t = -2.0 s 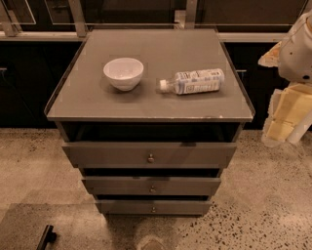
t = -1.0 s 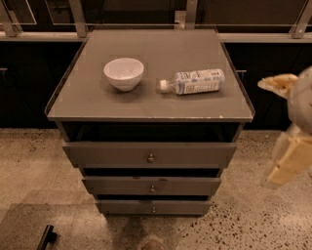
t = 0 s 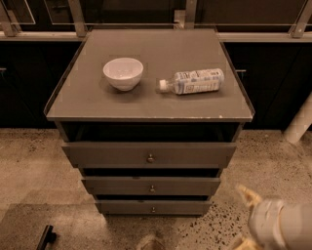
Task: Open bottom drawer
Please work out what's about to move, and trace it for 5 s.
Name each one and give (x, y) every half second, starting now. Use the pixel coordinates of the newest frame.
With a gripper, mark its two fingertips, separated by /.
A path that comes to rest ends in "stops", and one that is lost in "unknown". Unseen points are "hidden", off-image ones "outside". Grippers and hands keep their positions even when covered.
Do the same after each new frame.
robot gripper with yellow fingers: (237, 187)/(229, 248) (235, 203)/(232, 248) (245, 208)/(236, 248) (233, 212)/(226, 248) (221, 216)/(216, 248) (212, 223)/(207, 248) (203, 234)/(201, 241) (200, 232)/(199, 235) (195, 221)/(194, 224) (193, 215)/(192, 218) (192, 216)/(191, 219)

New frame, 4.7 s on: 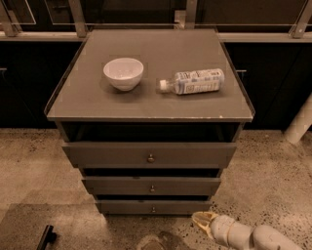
robot gripper with yellow fingers: (193, 215)/(192, 218) (191, 216)/(190, 219) (189, 215)/(188, 218) (186, 214)/(185, 217) (182, 209)/(181, 211) (181, 202)/(180, 205) (180, 200)/(179, 203) (181, 200)/(180, 202) (181, 196)/(180, 199) (183, 194)/(181, 196) (185, 193)/(183, 195)

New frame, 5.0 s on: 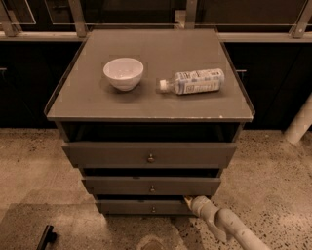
gray wooden drawer with knob: (153, 205) (153, 205) (153, 206) (153, 208) (153, 209) (153, 211) (153, 213) (153, 215) (153, 216) stops
robot gripper with yellow fingers: (185, 193)/(183, 195) (184, 194)/(183, 196) (183, 195)/(182, 198) (182, 197)/(181, 199) (181, 198)/(180, 201) (184, 204)/(183, 206) (186, 208)/(185, 210) (187, 210)/(185, 212) (189, 211)/(187, 214) (188, 213)/(187, 215) (185, 214)/(184, 217)

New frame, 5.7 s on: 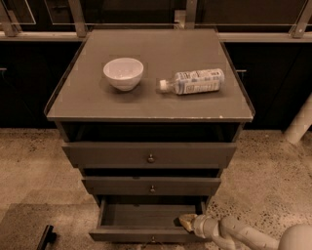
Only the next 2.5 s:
robot gripper with yellow fingers: (180, 216)/(179, 218) (180, 221)/(179, 224) (179, 227)/(178, 230) (179, 231)/(178, 233) (178, 230)/(177, 233) (179, 227)/(174, 235)

